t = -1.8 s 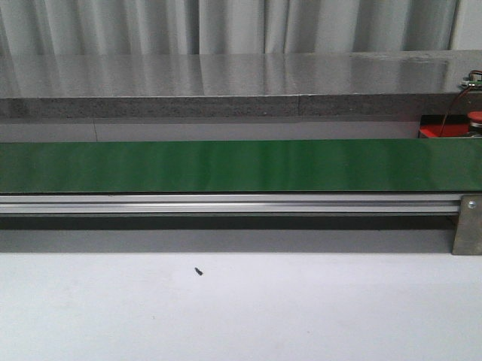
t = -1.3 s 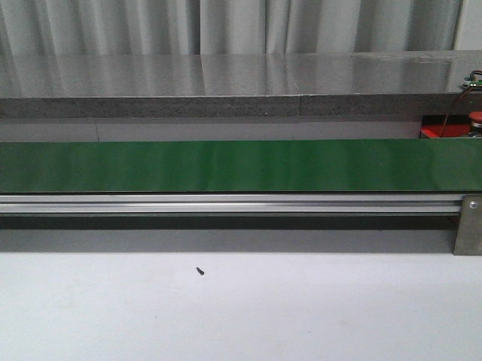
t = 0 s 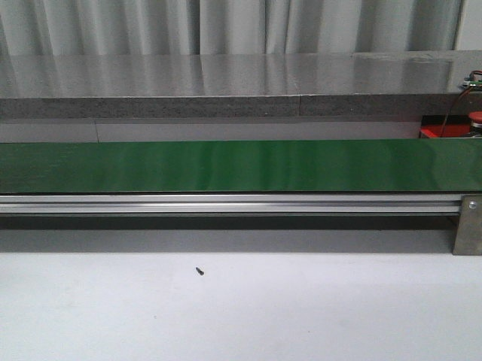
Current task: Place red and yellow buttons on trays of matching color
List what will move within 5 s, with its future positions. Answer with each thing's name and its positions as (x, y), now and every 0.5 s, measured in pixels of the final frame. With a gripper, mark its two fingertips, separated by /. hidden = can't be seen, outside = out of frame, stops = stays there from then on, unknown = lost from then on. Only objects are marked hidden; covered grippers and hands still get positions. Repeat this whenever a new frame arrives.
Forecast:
yellow push button: hidden hidden hidden hidden (10, 140) (33, 139) (61, 139) (90, 139) (119, 138) (147, 138) (176, 138)

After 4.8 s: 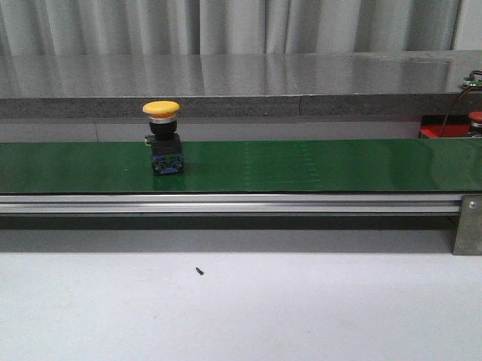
yellow push button: (164, 138) (194, 138) (223, 138) (252, 138) (282, 137) (313, 137) (344, 136) (379, 131) (430, 108) hidden hidden
yellow push button: hidden hidden hidden hidden (1, 147) (25, 144) (49, 142) (73, 140) (100, 140) (127, 140) (156, 139)
robot's right gripper: outside outside outside outside outside outside (422, 74)/(472, 85) (371, 103)/(415, 109) (381, 123)/(405, 125) outside outside

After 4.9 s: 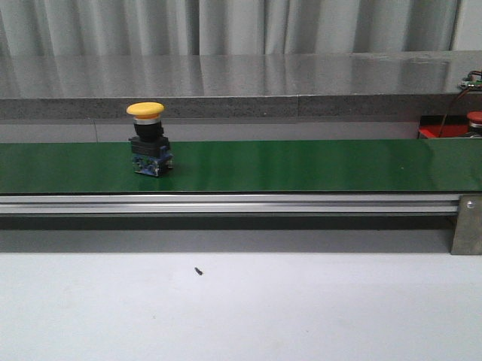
yellow push button: (149, 139) (181, 139) (212, 139) (241, 139) (269, 138) (299, 138) (330, 138) hidden hidden hidden hidden
robot's right gripper: outside outside outside outside (456, 57)/outside (347, 106)/(370, 102) (323, 131)/(347, 124) (336, 122)/(355, 120) outside outside outside

